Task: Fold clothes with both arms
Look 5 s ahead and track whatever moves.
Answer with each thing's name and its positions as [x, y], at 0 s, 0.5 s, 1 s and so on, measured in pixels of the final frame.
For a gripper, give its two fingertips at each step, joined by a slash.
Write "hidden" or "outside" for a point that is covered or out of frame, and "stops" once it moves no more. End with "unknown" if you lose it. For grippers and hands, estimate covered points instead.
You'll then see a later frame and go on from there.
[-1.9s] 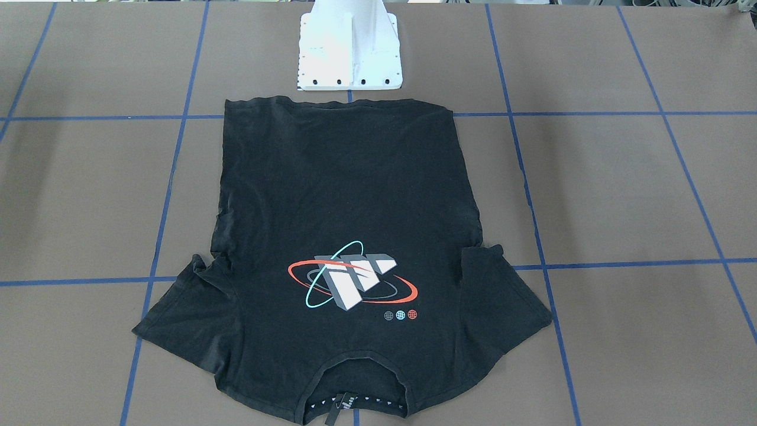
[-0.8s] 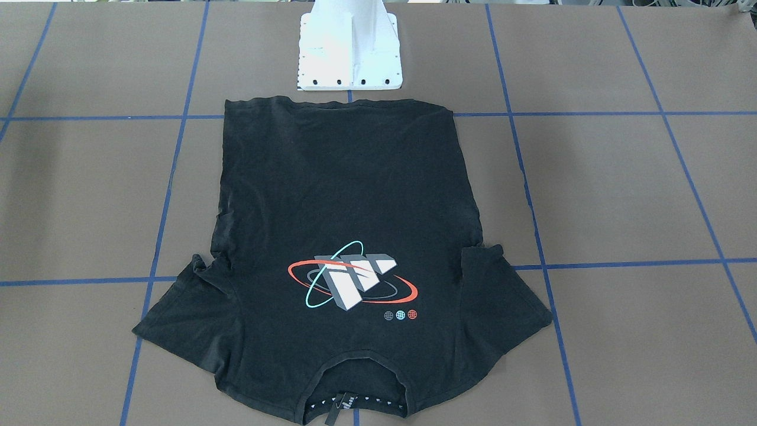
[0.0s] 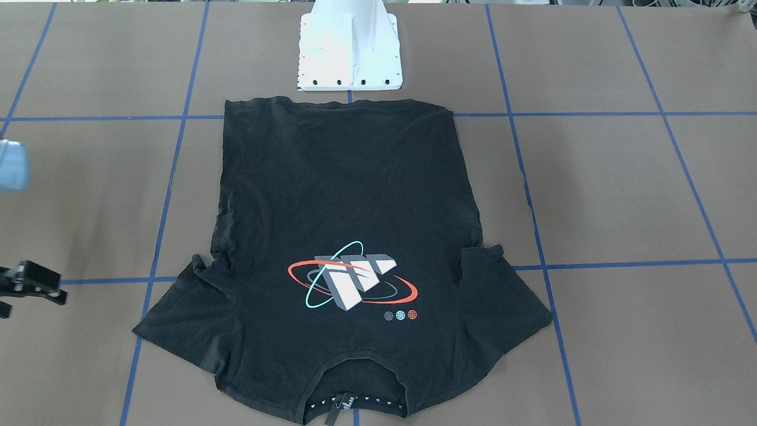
robot's left gripper: outside outside/[734, 255] outside/[725, 257] outside/[724, 257] outside/[724, 258] outside/[724, 260] [751, 282]/[707, 271] [687, 312]/[643, 302] [654, 335]/[610, 327] [575, 330]/[534, 324] [555, 324]/[519, 320]
robot's right gripper: [65, 300]/[14, 313] [150, 317]/[104, 334] [166, 325]/[125, 340] [160, 327]/[124, 340] [159, 329]/[131, 338] [152, 332]/[147, 334] [179, 331]/[178, 331] [251, 335]/[250, 336] [313, 333]/[311, 333] [332, 335]/[297, 341] [331, 334]/[280, 343]

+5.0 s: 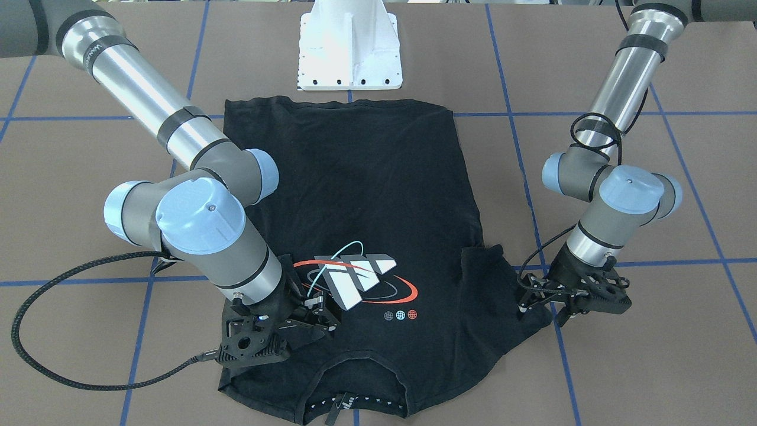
robot's left gripper: [555, 324]/[519, 320] [557, 324]/[524, 319] [559, 322]/[527, 318] [550, 323]/[532, 321] [548, 322]/[532, 320] [539, 321]/[538, 321] [518, 309]/[517, 309] [466, 303]/[465, 303] [432, 332]/[432, 332] [438, 328]/[423, 332] [488, 251]/[453, 250]
robot's right gripper: [331, 334]/[280, 343] [313, 326]/[263, 335] [306, 327]/[256, 336] [301, 329]/[251, 338] [297, 331]/[247, 339] [296, 331]/[246, 340] [280, 324]/[231, 332] [237, 284]/[192, 294] [222, 263]/[179, 274] [217, 260]/[175, 269] [230, 223]/[193, 227]

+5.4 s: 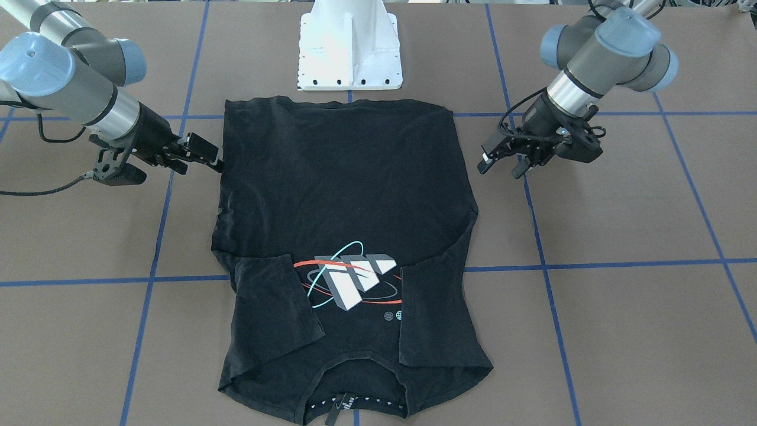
robot's left gripper: [511, 179]/[479, 173] [482, 133]/[452, 129] [462, 119]/[434, 117] [447, 114]/[419, 111] [450, 115]/[422, 113] [452, 116]/[426, 114] [449, 117]/[425, 115] [439, 119]/[428, 118] [432, 112]/[431, 112] stops
robot's right gripper: [223, 169]/[189, 172] [227, 135]/[194, 139] [235, 126]/[202, 130] [236, 124]/[203, 128] [237, 123]/[204, 128] [238, 122]/[205, 127] [238, 122]/[205, 126] [238, 123]/[205, 127] [237, 124]/[204, 128] [250, 118]/[218, 123] [249, 112]/[216, 117]

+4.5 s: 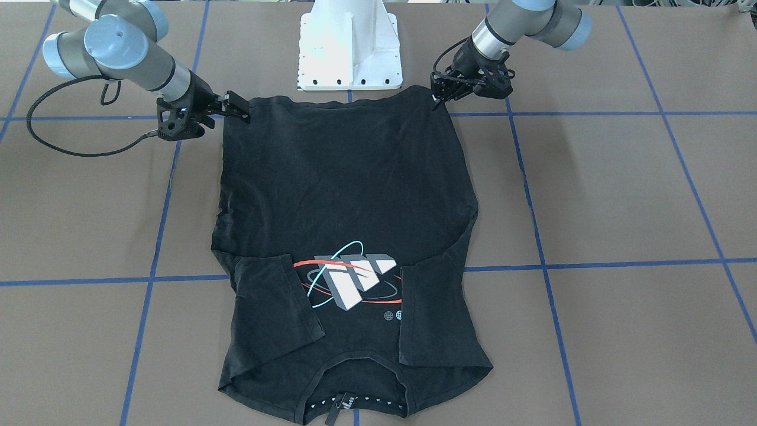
robot's right gripper: [249, 120]/[216, 125] [249, 112]/[217, 117] [249, 109]/[217, 114] [253, 103]/[221, 109] [249, 111]/[217, 116] [259, 115]/[226, 119] [261, 118]/[227, 122] [252, 121]/[218, 124] [251, 122]/[220, 124] [252, 121]/[224, 123] [246, 123]/[232, 124]

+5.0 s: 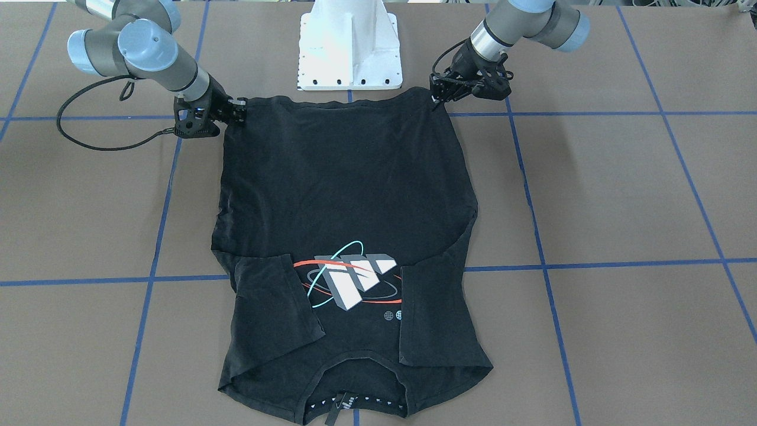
black printed T-shirt: [348, 256] [348, 248] [346, 237] [339, 222] [332, 206] [329, 209] [329, 227] [330, 245] [330, 253] [330, 257] [330, 260]
robot's left gripper: [431, 110]/[429, 110] [431, 109]/[430, 109] [437, 90]/[436, 90] [433, 82]/[431, 82] [427, 74]/[426, 73] [422, 52]/[421, 51] [422, 63]/[421, 62] [448, 147]/[446, 146] [466, 221]/[465, 221] [458, 236]/[457, 236] [451, 238]/[449, 238]
robot's right gripper: [245, 123]/[233, 124] [239, 122]/[238, 122] [223, 102]/[223, 103] [211, 90]/[210, 91] [203, 68]/[202, 69] [202, 56]/[201, 56] [197, 104]/[197, 104] [184, 173]/[184, 173] [174, 241]/[173, 241] [181, 261]/[180, 261] [194, 266]/[193, 266]

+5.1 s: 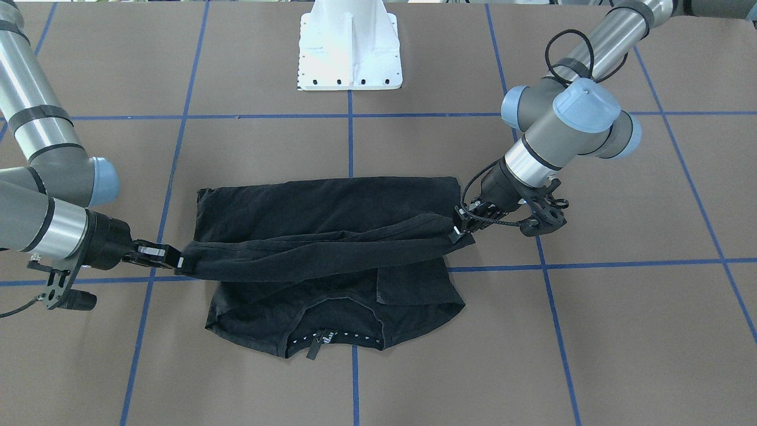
black printed T-shirt: [330, 262] [330, 262] [330, 263] [330, 263] [330, 263] [333, 247] [336, 229] [340, 211] [346, 194] stops
robot's left gripper: [453, 241]/[452, 242] [475, 246]/[453, 250] [491, 226]/[460, 228] [494, 214]/[463, 214] [494, 212]/[463, 213] [494, 212]/[463, 212] [497, 212]/[467, 213] [499, 212]/[469, 213] [490, 209]/[459, 210] [486, 215]/[456, 218] [485, 222]/[456, 227]
robot's right gripper: [193, 267]/[192, 267] [195, 271]/[172, 269] [196, 240]/[168, 238] [217, 207]/[188, 206] [226, 200]/[197, 199] [226, 195]/[207, 194] [229, 157]/[228, 157] [301, 69]/[300, 70] [332, 73]/[310, 74] [318, 122]/[289, 124] [316, 132]/[287, 135]

